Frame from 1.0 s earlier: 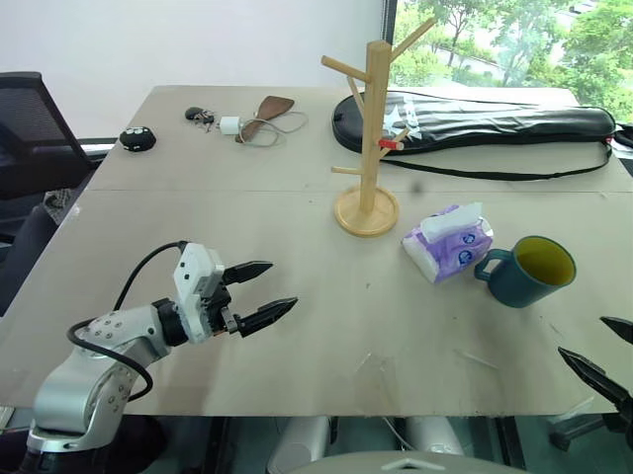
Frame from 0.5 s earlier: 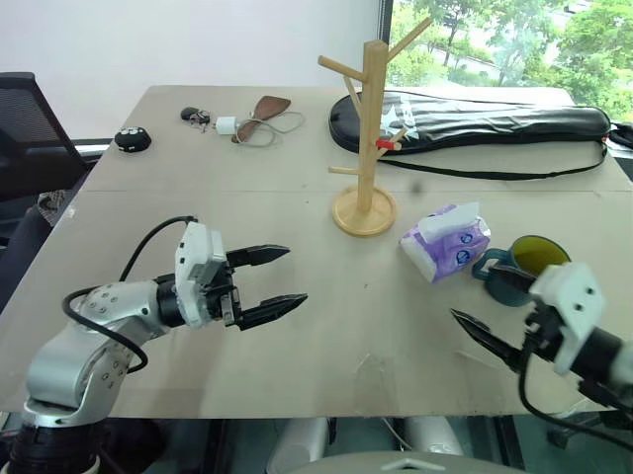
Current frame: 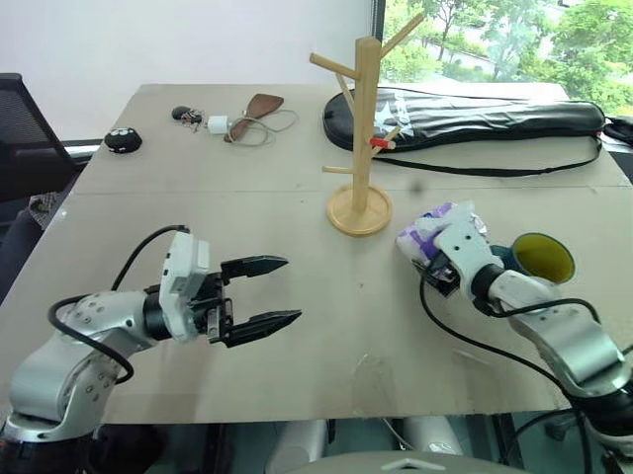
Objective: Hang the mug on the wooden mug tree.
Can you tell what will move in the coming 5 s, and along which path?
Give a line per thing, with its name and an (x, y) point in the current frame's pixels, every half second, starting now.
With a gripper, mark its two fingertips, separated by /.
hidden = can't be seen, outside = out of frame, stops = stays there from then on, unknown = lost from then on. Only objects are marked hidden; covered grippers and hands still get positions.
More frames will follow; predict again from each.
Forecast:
purple tissue pack: (442, 239) (434, 222) (445, 197) (593, 186) (605, 269) (591, 289) (583, 284) stops
teal mug with yellow interior: (528, 271) (528, 271) (528, 271) (528, 271) (528, 271) (537, 274) (530, 270) (524, 267) (522, 265) (528, 264) (536, 253)
left gripper: (289, 261)/(302, 312) (291, 262)/(304, 315) (308, 252)/(320, 306) (322, 243)/(333, 301) (347, 218)/(361, 279) (343, 217)/(358, 272) (344, 214)/(358, 266) (337, 218)/(350, 270) (333, 229)/(347, 284) (349, 230)/(369, 294) (345, 236)/(364, 303)
right gripper: (408, 251)/(445, 226) (422, 229)/(437, 216) (452, 184)/(461, 175) (603, 161)/(611, 153) outside (587, 293)/(621, 269) (456, 286)/(501, 280) (442, 276)/(489, 273) (457, 261)/(506, 260) (472, 259)/(518, 259) (483, 254)/(527, 254)

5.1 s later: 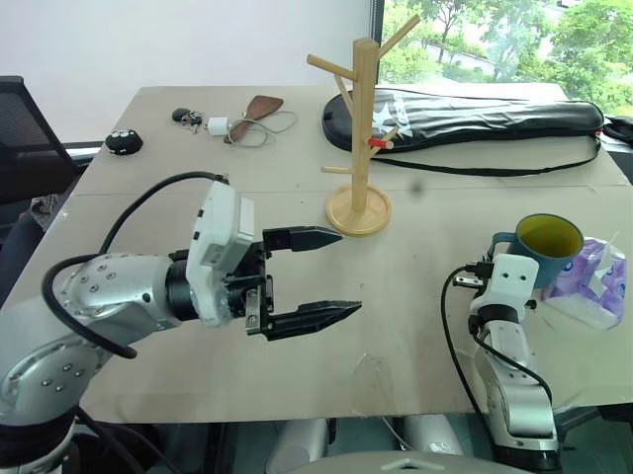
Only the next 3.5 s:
teal mug with yellow interior: (538, 251) (513, 231) (458, 178) (414, 138) (398, 139) (395, 145) (393, 158) (392, 169)
left gripper: (343, 237)/(362, 304) (315, 239)/(327, 290) (307, 244)/(323, 294) (299, 240)/(321, 288) (276, 233)/(307, 274) (251, 231)/(285, 269) (252, 244)/(283, 282) (260, 258)/(289, 292)
right gripper: (486, 253)/(529, 253) (459, 245)/(503, 239) (412, 209)/(451, 196) (377, 182)/(411, 164) (365, 177)/(399, 161) (363, 184)/(395, 166) (401, 229)/(427, 204) (457, 279)/(483, 254)

